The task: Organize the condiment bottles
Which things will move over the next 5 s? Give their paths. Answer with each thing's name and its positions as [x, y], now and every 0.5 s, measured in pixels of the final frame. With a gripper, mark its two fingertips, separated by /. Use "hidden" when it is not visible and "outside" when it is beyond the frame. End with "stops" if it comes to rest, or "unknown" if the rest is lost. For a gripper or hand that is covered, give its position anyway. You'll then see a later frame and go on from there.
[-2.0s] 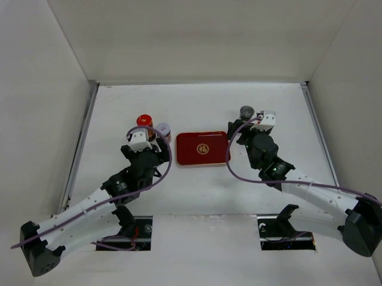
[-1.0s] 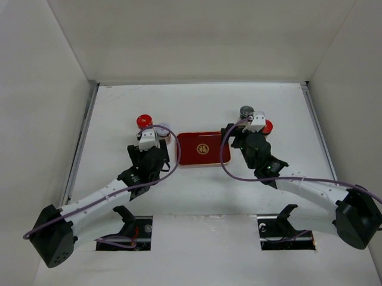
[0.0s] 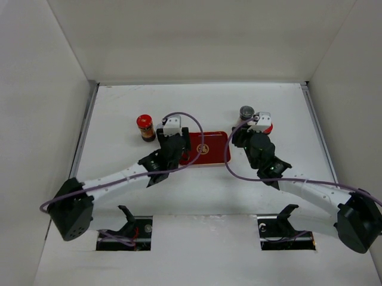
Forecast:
robot's left gripper: [172, 135]/[185, 135] [180, 134]/[193, 135] [177, 127]/[197, 128] [153, 126]/[172, 122] [156, 132]/[174, 130] [158, 133]/[171, 131] [162, 141]/[176, 141] [195, 140]/[209, 142] [199, 128]/[212, 130] [198, 127]/[214, 129] [201, 123]/[223, 125]
robot's right gripper: [233, 127]/[240, 127] [236, 126]/[244, 126] [236, 125]/[244, 126] [234, 126]/[244, 127] [230, 127]/[244, 128] [229, 126]/[244, 127] [228, 127]/[243, 128] [233, 126]/[248, 127] [249, 120]/[263, 125] [249, 121]/[264, 126] [253, 115]/[266, 119]

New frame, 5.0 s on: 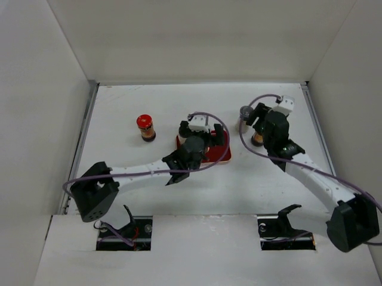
grinder with grey cap: [245, 119] [244, 119] [239, 119] [223, 123] [220, 131] stops
robot's left gripper: [200, 124]/[222, 127] [152, 150]/[170, 150] [150, 156]/[170, 155] [146, 155]/[166, 152] [145, 155]/[165, 152] [140, 140]/[162, 133] [132, 126]/[153, 117] [134, 125]/[153, 117] [138, 129]/[152, 123] [145, 142]/[161, 140] [173, 144]/[189, 145]
robot's right gripper: [251, 112]/[266, 117] [239, 111]/[259, 112] [239, 112]/[253, 112] [218, 114]/[233, 112] [215, 126]/[229, 123] [216, 121]/[236, 119] [223, 130]/[243, 129] [222, 128]/[242, 127] [222, 128]/[242, 127] [222, 128]/[242, 127] [227, 125]/[248, 126]

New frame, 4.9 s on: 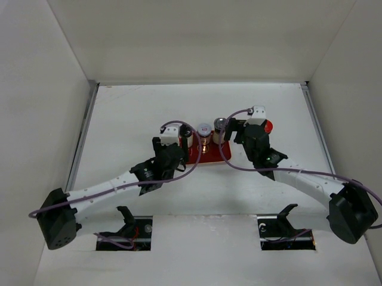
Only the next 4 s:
sauce jar with red lid: [261, 133] [261, 133] [261, 133] [261, 133] [261, 133] [262, 134] [244, 141] [221, 147] [218, 146]
robot's left gripper: [167, 145]/[183, 146] [184, 139]/[199, 141] [182, 140]/[199, 142] [171, 133]/[194, 134] [143, 146]/[166, 142] [143, 151]/[165, 146] [140, 152]/[162, 147] [140, 152]/[161, 146] [143, 154]/[164, 148]
robot's right gripper: [227, 126]/[247, 126] [228, 125]/[248, 126] [237, 123]/[251, 125] [266, 117]/[286, 126] [256, 124]/[276, 130] [257, 126]/[272, 131] [237, 133]/[253, 135] [212, 139]/[228, 139] [209, 140]/[225, 139]

